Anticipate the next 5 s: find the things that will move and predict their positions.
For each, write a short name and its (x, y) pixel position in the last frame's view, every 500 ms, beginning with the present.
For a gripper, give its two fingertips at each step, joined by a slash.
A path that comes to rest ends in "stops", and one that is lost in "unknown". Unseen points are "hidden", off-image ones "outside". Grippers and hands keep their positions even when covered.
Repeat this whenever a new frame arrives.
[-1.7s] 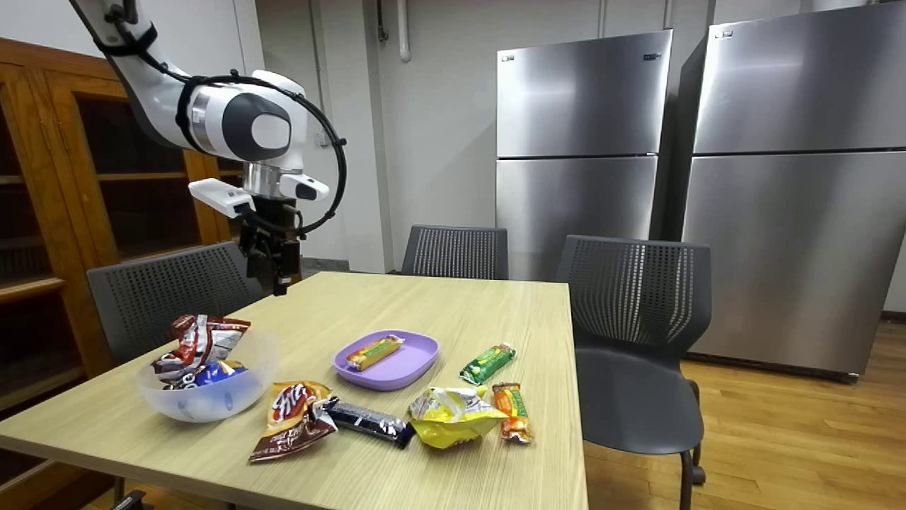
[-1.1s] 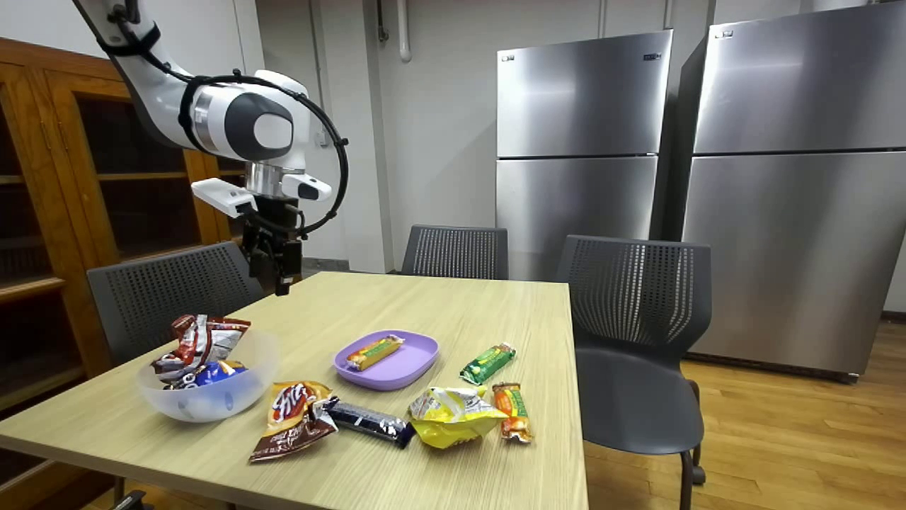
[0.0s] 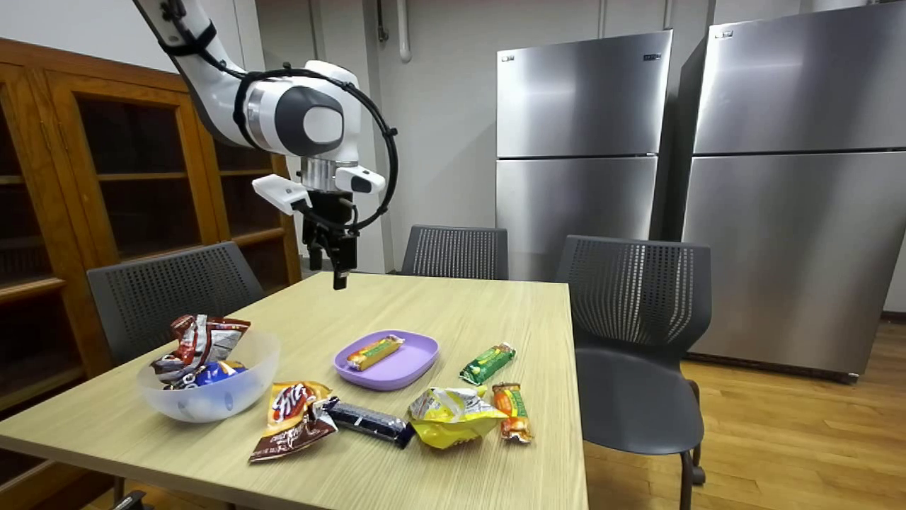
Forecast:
gripper: (341, 288)/(316, 271) (381, 285)/(355, 269) (422, 294)/(394, 279) (448, 303)/(418, 290) (455, 305)/(425, 292) (456, 305)/(425, 293) (475, 312)/(444, 298) (492, 326)/(460, 312) (499, 342)/(467, 328) (503, 356)/(471, 342) (506, 364)/(474, 350)

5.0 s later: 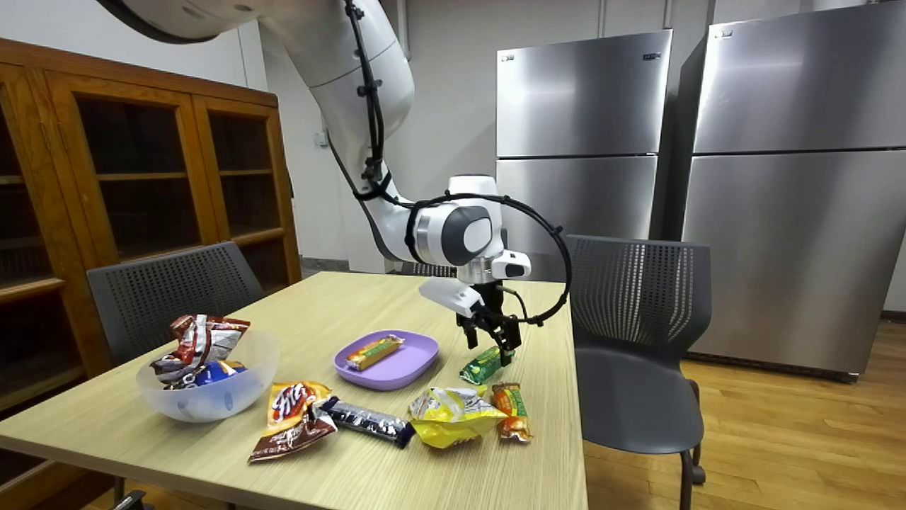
green granola bar: (487, 364) (487, 364) (487, 359) (476, 340) (461, 316) (430, 317) (400, 333) (385, 346) stops
gripper: (506, 364)/(474, 350) (502, 366)/(480, 356) (498, 360)/(486, 355) (499, 334)/(487, 330) (474, 314)/(462, 310) (441, 317)/(429, 312) (411, 331)/(399, 327) (395, 345)/(384, 340) stops

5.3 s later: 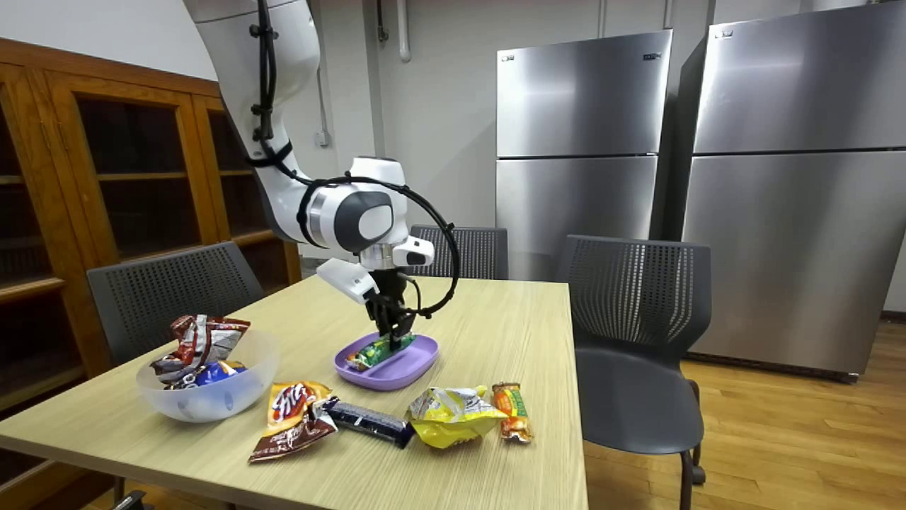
gripper: (396, 349)/(386, 343) (406, 349)/(385, 336) (420, 328)/(389, 314) (441, 320)/(405, 308) (454, 317)/(415, 307) (452, 319)/(413, 308) (449, 334)/(411, 319) (447, 348)/(411, 328) (446, 361)/(411, 335) (452, 382)/(428, 343) (457, 406)/(440, 362)

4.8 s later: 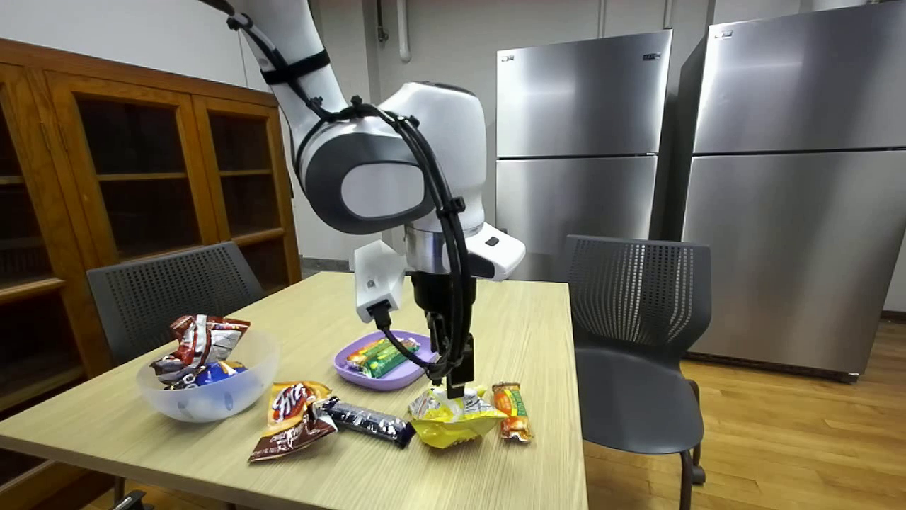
yellow chip bag: (454, 417) (454, 418) (454, 418) (454, 416) (453, 410) (452, 405) (450, 400) (449, 375) (432, 336) (395, 309) (336, 308)
gripper: (457, 395)/(437, 353) (459, 418)/(445, 373) (467, 417)/(454, 375) (465, 401)/(451, 362) (461, 401)/(446, 363) (458, 399)/(450, 379) (452, 389)/(452, 388) (453, 369)/(452, 369) (443, 327)/(443, 327) (400, 293)/(400, 292) (336, 281)/(335, 281)

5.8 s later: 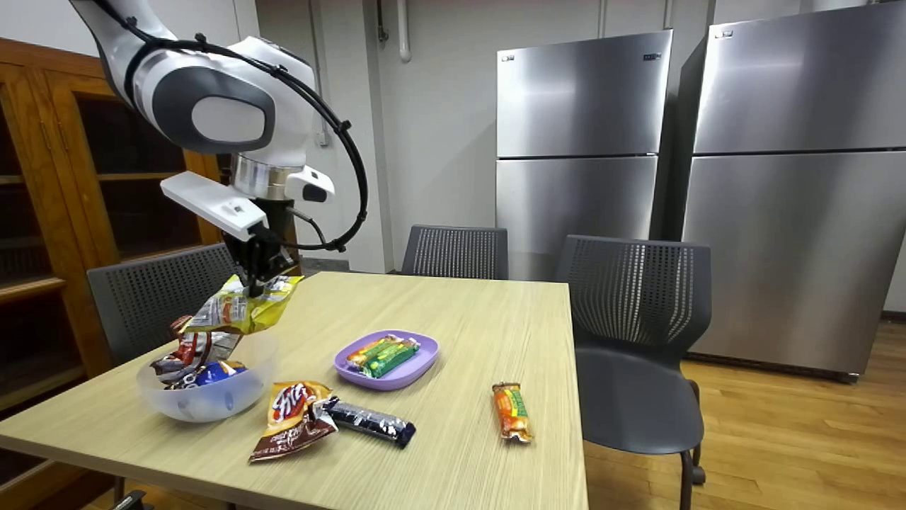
yellow chip bag: (242, 307) (225, 323) (214, 336) (236, 337) (240, 342) stops
gripper: (256, 295)/(255, 295) (230, 314)/(229, 314) (231, 324)/(230, 324) (251, 326)/(251, 325) (259, 327)/(259, 327) (269, 328)/(252, 318) (294, 305)/(255, 284) (325, 299)/(287, 276) (380, 301)/(343, 278) (423, 319)/(381, 300) (471, 344)/(421, 335)

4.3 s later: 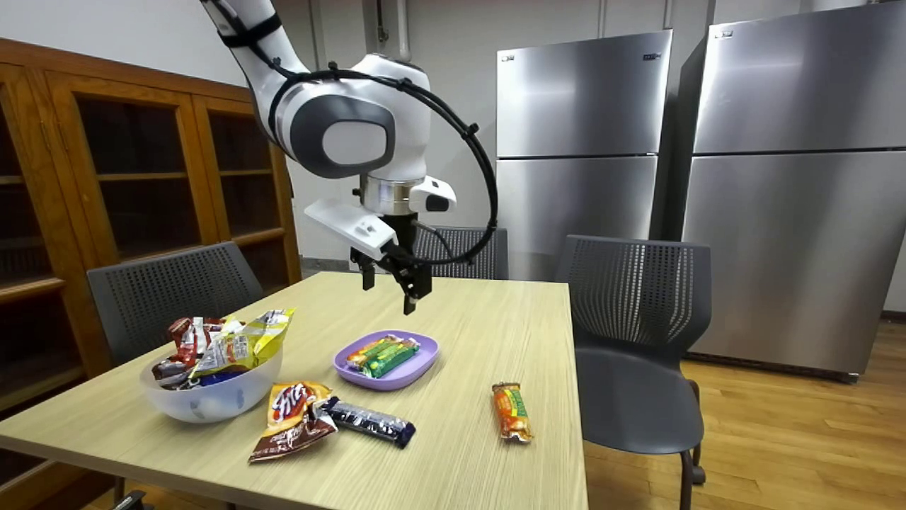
gripper: (410, 311)/(370, 291) (455, 336)/(407, 323) (498, 359)/(445, 353) (536, 380)/(481, 375) (537, 379)/(482, 375) (537, 380)/(482, 375) (535, 391)/(480, 386) (536, 403)/(481, 401) (533, 404)/(478, 404) (536, 410)/(490, 412) (526, 413)/(501, 415)

